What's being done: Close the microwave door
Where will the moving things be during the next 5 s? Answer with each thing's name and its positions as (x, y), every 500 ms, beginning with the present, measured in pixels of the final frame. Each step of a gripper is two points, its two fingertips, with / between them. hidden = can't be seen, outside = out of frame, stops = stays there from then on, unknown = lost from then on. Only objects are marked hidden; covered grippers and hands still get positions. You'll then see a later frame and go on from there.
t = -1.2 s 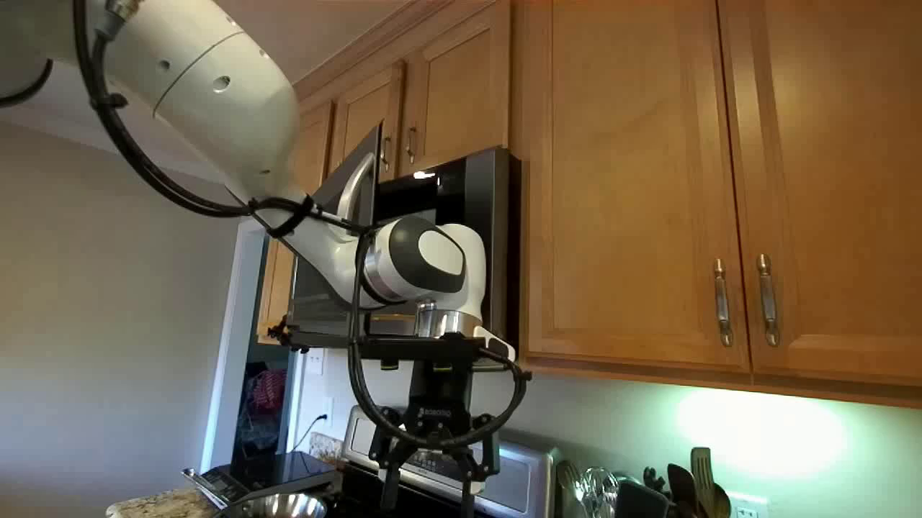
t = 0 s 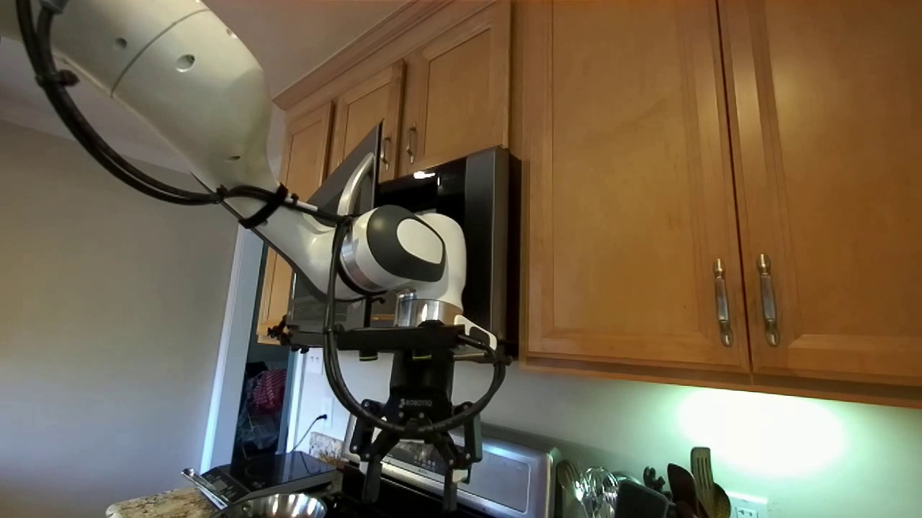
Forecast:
stainless steel microwave door: (333, 250) (333, 250) (333, 250) (332, 250) (328, 250) (334, 251) (349, 253) (363, 255) stops
black two-finger gripper: (369, 499)/(449, 508) (332, 451)/(406, 453) (295, 403)/(363, 399) (288, 387)/(324, 384) (316, 366)/(327, 364) (348, 347)/(354, 346) (387, 342)/(393, 339) (422, 337)/(428, 334) (402, 337)/(408, 335) (384, 336)/(390, 335) (398, 332)/(402, 329)

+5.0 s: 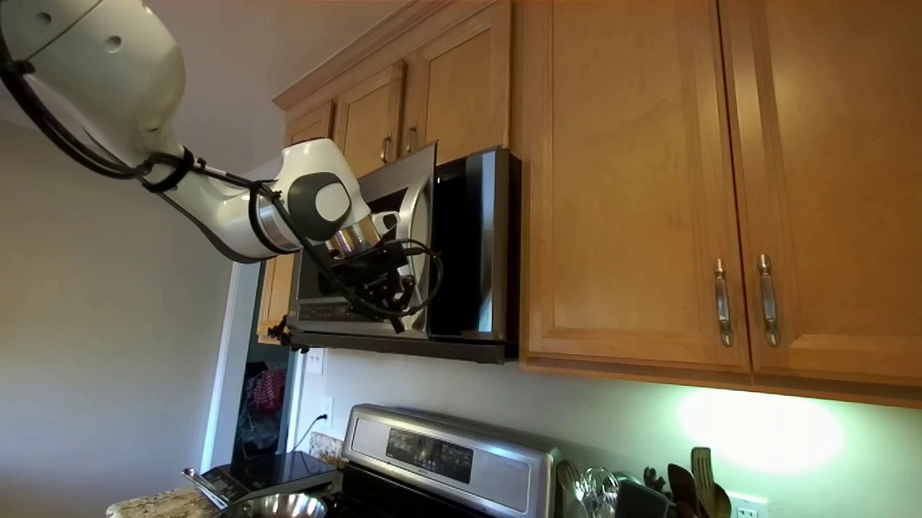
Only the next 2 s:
black two-finger gripper: (398, 332)/(402, 329) (421, 323)/(425, 320) (431, 328)/(435, 325) (440, 335)/(445, 332) (447, 340)/(452, 337)

